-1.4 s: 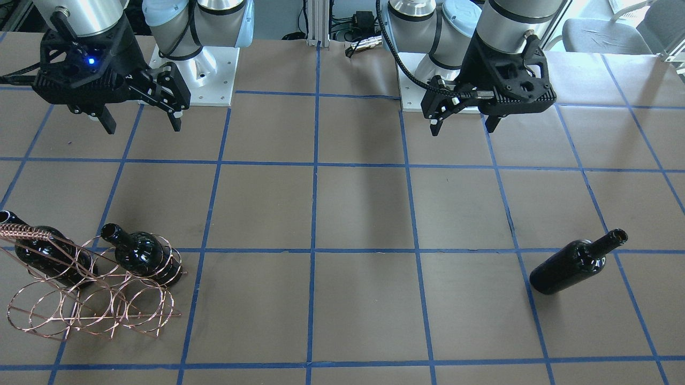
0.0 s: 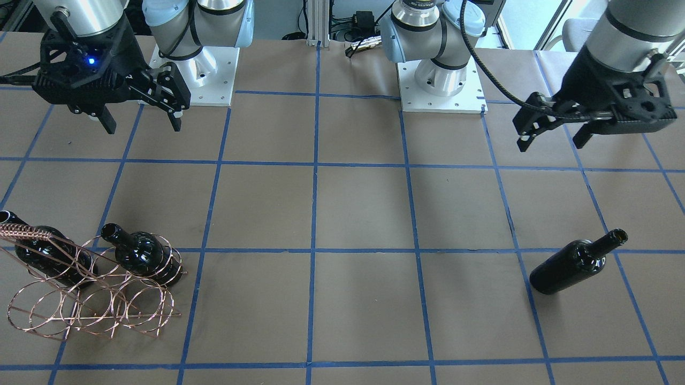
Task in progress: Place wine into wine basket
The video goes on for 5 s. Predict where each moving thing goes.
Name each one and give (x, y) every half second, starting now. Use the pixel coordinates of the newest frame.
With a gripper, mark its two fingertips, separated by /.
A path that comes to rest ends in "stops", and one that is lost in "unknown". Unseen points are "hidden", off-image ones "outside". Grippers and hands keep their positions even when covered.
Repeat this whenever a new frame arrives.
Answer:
robot's left gripper: (574, 146)/(523, 149) (657, 176)/(605, 179) (660, 221)/(610, 223) (641, 241)/(596, 242) (626, 248)/(591, 249) (619, 251)/(592, 251) (610, 251)/(595, 251) (611, 248)/(596, 249) (615, 248)/(596, 248) (623, 244)/(589, 244) (607, 237)/(589, 237)

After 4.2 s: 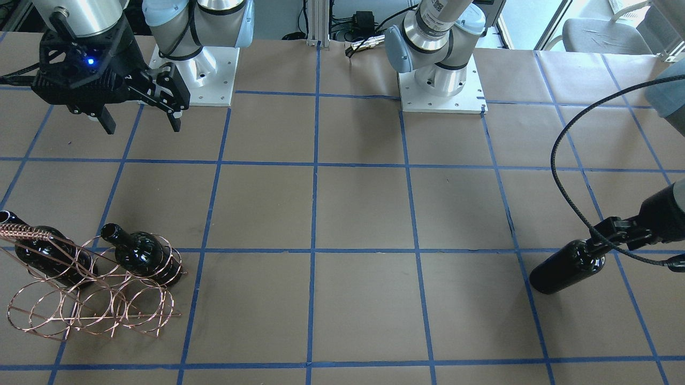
dark wine bottle: (573, 264) (573, 265) (573, 266) (573, 266) (571, 265) (571, 264) (571, 264) (562, 260) (543, 253) (525, 245) (473, 224)
robot's left gripper: (622, 247)/(592, 247) (616, 240)/(589, 241) (600, 236)/(594, 236) (602, 237)/(600, 236) (612, 234)/(591, 234) (631, 239)/(588, 239) (626, 245)/(593, 246) (618, 246)/(594, 246) (611, 242)/(595, 242) (579, 228)/(563, 228) (484, 199)/(467, 199)

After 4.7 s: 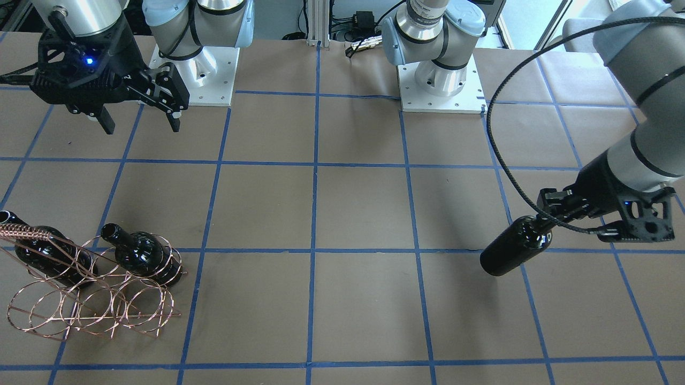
dark wine bottle: (519, 243) (452, 215) (385, 187) (346, 171) (340, 170) (333, 168) stops
robot's left gripper: (555, 221)/(538, 221) (451, 186)/(434, 185) (384, 154)/(368, 151) (353, 148)/(338, 145) (346, 144)/(331, 141) (352, 143)/(325, 137) (389, 148)/(341, 143) (491, 165)/(438, 168) (588, 171)/(536, 180) (578, 161)/(528, 169) (566, 153)/(518, 160)
robot's right gripper: (174, 128)/(113, 128) (174, 128)/(113, 128) (174, 128)/(112, 128) (172, 128)/(110, 128) (172, 128)/(110, 128) (172, 128)/(110, 128) (172, 128)/(111, 128) (183, 124)/(123, 123) (242, 115)/(185, 111) (304, 113)/(252, 108) (332, 122)/(282, 117)

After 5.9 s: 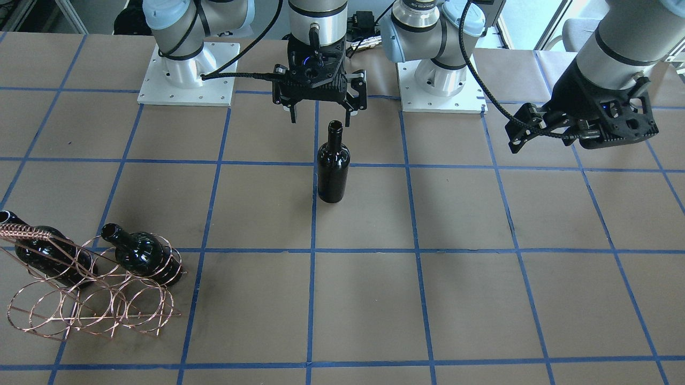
dark wine bottle: (333, 168) (333, 168) (333, 168) (333, 168) (333, 168) (333, 168) (334, 169) (319, 167) (254, 156) (188, 145) (138, 161)
robot's left gripper: (561, 142)/(513, 149) (557, 140)/(510, 147) (557, 139)/(510, 145) (557, 139)/(510, 145) (554, 138)/(508, 144) (551, 138)/(505, 144) (548, 140)/(502, 146) (548, 143)/(502, 149) (546, 141)/(500, 147) (533, 139)/(484, 143) (524, 139)/(475, 142)
robot's right gripper: (345, 126)/(296, 122) (347, 135)/(301, 130) (348, 140)/(305, 136) (346, 144)/(306, 140) (346, 146)/(312, 143) (347, 144)/(321, 142) (342, 144)/(325, 143) (341, 142)/(326, 141) (310, 131)/(293, 129) (203, 109)/(184, 108) (82, 94)/(60, 93)

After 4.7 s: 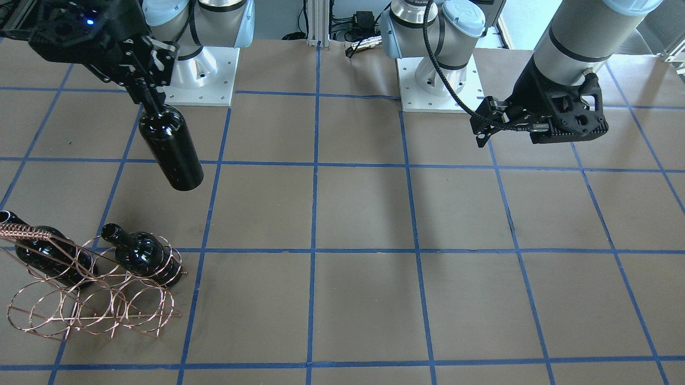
dark wine bottle: (168, 142) (124, 169) (80, 195) (45, 218) (53, 223) (61, 229) (67, 233) (69, 235) (70, 237) (73, 238) (75, 240)
robot's left gripper: (530, 139)/(481, 143) (521, 140)/(471, 142) (517, 140)/(467, 142) (515, 140)/(465, 142) (510, 137)/(461, 138) (497, 127)/(449, 125) stops
robot's right gripper: (162, 102)/(141, 100) (60, 100)/(37, 98) (9, 137)/outside (5, 170)/outside (14, 177)/outside (21, 191)/(1, 187) (28, 197)/(8, 193) (31, 201)/(11, 197) (33, 205)/(14, 202) (35, 199)/(16, 196) (38, 201)/(18, 197)

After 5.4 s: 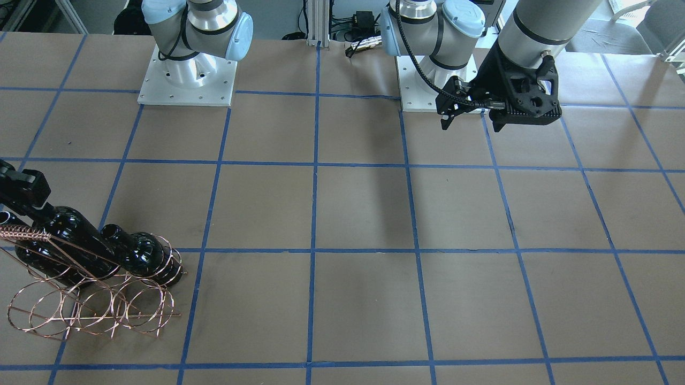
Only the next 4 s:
dark wine bottle: (77, 241) (87, 247) (93, 250) stops
robot's right gripper: (39, 209)/(20, 206) (46, 223)/(27, 220) (58, 230)/(40, 227) (65, 232)/(47, 229) (64, 224)/(16, 216) (96, 180)/(37, 170) (207, 154)/(153, 140) (285, 137)/(234, 122) (306, 130)/(257, 115)

